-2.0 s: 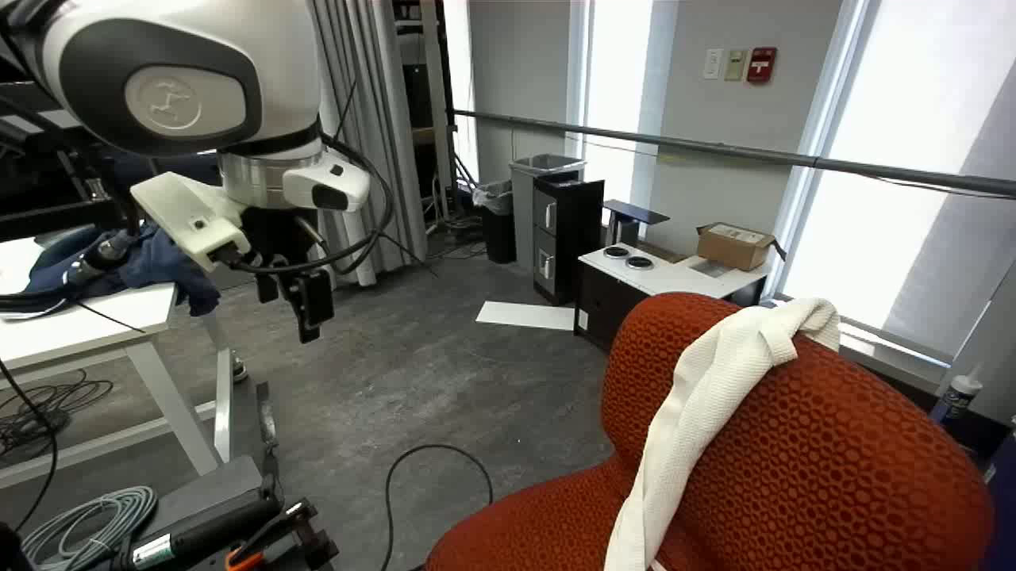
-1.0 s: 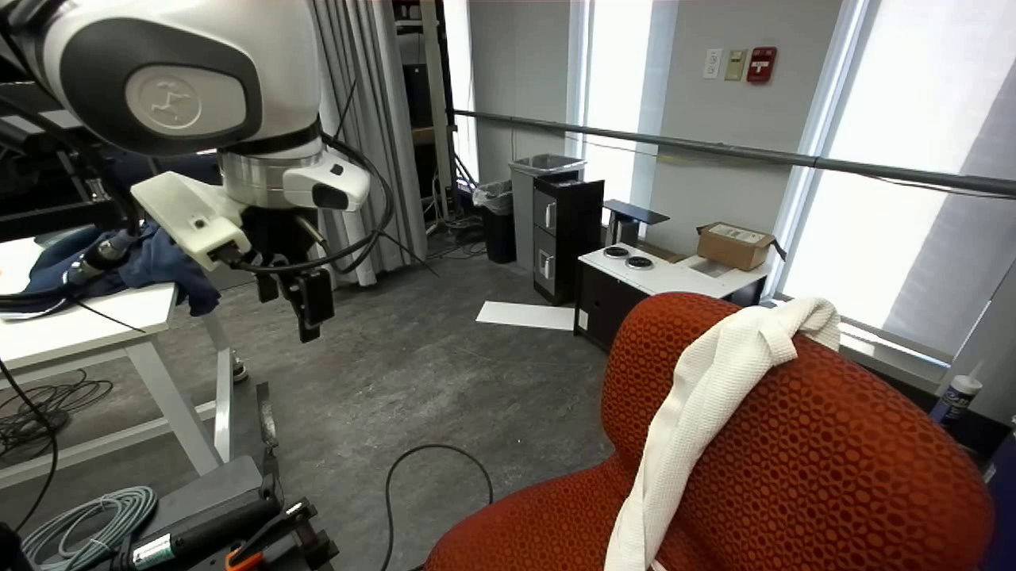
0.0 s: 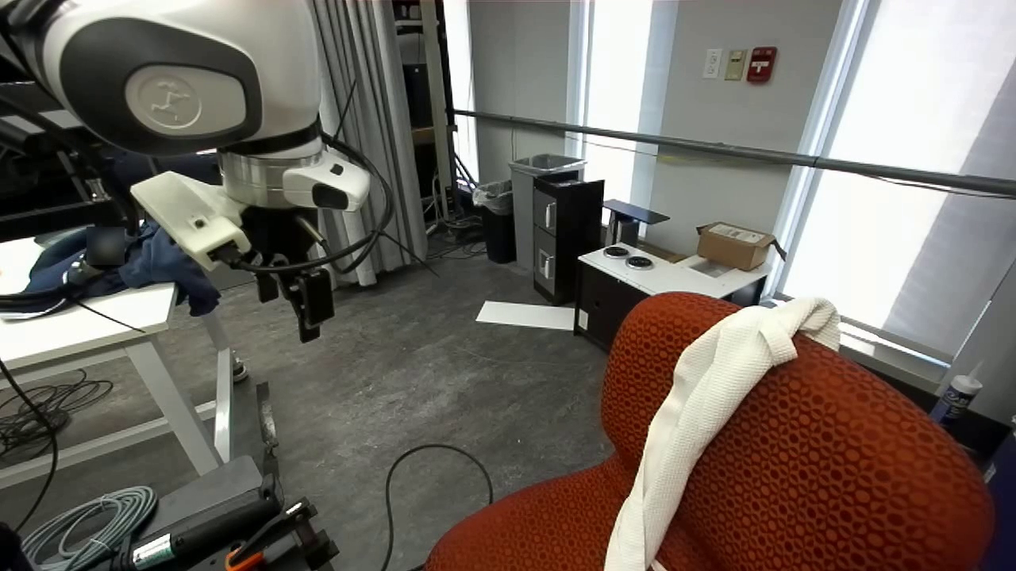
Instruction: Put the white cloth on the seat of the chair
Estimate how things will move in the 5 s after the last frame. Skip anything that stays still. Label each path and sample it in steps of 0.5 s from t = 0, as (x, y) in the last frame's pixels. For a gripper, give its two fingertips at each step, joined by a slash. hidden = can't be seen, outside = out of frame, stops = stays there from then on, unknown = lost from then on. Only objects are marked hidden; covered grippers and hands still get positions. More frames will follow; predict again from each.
gripper: (311, 337)/(272, 301) (311, 337)/(272, 301) (312, 336)/(273, 301) (349, 331)/(313, 296) (418, 317)/(385, 283) (490, 292)/(457, 259) (520, 290)/(489, 258) (520, 290)/(489, 258) (556, 283)/(528, 250) (646, 288)/(623, 252) (728, 298)/(703, 264)

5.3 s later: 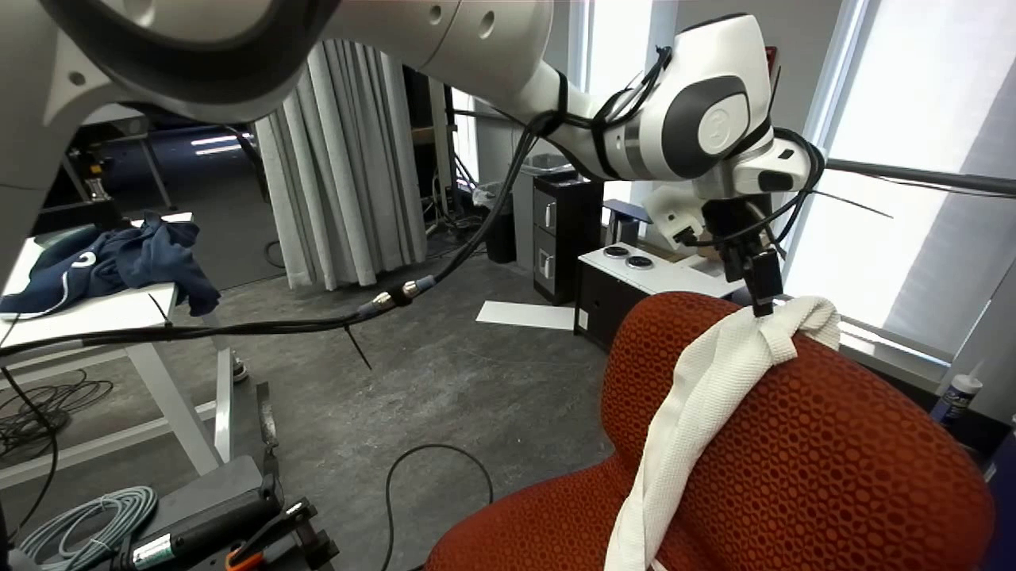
white cloth: (703, 409) (703, 410) (703, 410) (703, 407) (695, 390) (681, 367) (670, 377) (635, 424) (618, 453) (601, 482) (596, 505)
red patterned chair: (752, 469) (752, 469) (752, 469) (751, 469) (745, 467) (735, 463) (728, 461) (722, 460) stops
gripper: (763, 313)/(736, 282) (789, 337)/(760, 306) (790, 335)/(768, 313) (780, 324)/(775, 320) (753, 299)/(751, 297) (729, 239)/(727, 237) (734, 247)/(731, 245) (665, 340)/(661, 338) (620, 420)/(617, 417) (606, 424)/(604, 422) (605, 420)/(603, 418)

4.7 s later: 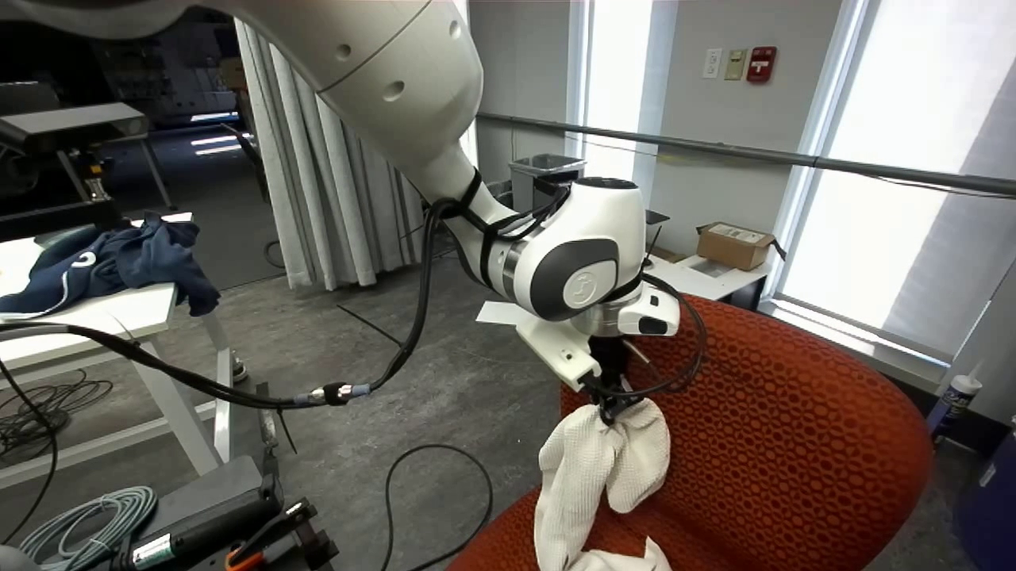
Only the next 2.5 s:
white cloth: (595, 492) (597, 512) (598, 533) (599, 552) stops
gripper: (606, 422)/(603, 420) (606, 420)/(604, 418) (597, 467)/(595, 465) (602, 535)/(600, 533) (608, 541)/(606, 538) (610, 545)/(602, 535)

